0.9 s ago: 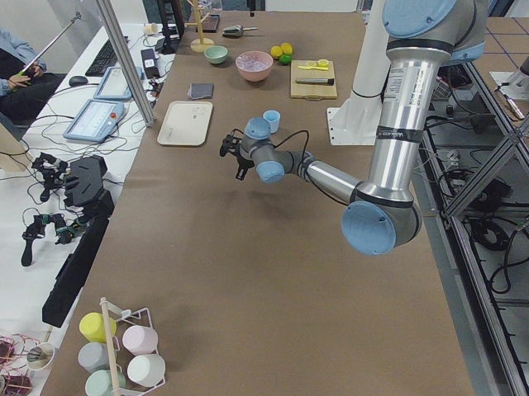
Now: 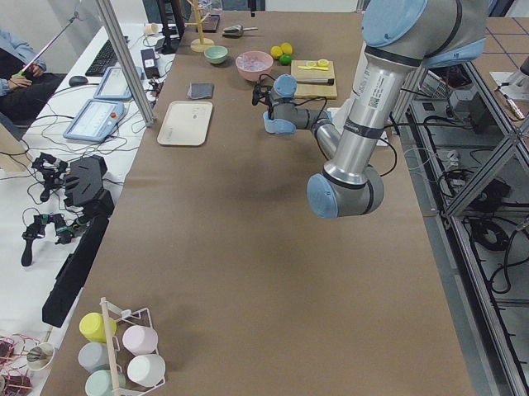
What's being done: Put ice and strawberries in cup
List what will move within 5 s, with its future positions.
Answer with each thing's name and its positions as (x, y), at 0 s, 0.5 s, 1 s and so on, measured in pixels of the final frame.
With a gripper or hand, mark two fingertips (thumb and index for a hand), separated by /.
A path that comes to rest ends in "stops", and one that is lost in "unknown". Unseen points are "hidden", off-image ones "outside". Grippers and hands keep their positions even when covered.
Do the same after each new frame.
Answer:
long reacher stick with green handle: (49, 45) (49, 45) (49, 45) (48, 45) (47, 45) (47, 44) (39, 41) (27, 35) (29, 35) (32, 36) (34, 36)
human hand on the right: (31, 68)/(36, 74) (31, 68)/(36, 74) (31, 68)/(36, 74) (31, 68)/(35, 74) (31, 68)/(35, 74) (30, 67)/(34, 74) (26, 64)/(31, 71) (19, 59)/(27, 66) (20, 60)/(27, 67) stops
robot's left gripper: (269, 114)/(270, 108) (269, 112)/(271, 106) (269, 119)/(272, 102) (260, 126)/(262, 108) (235, 152)/(241, 134) (207, 194)/(220, 177) (200, 241)/(218, 220) (218, 275)/(234, 250) (225, 285)/(239, 258) (228, 288)/(242, 261) (231, 292)/(245, 264)
robot's right gripper: (253, 17)/(250, 9) (253, 17)/(250, 9) (254, 17)/(251, 9) (264, 14)/(262, 5) (273, 6)/outside (275, 6)/outside (275, 6)/outside (274, 6)/outside (273, 7)/outside stops

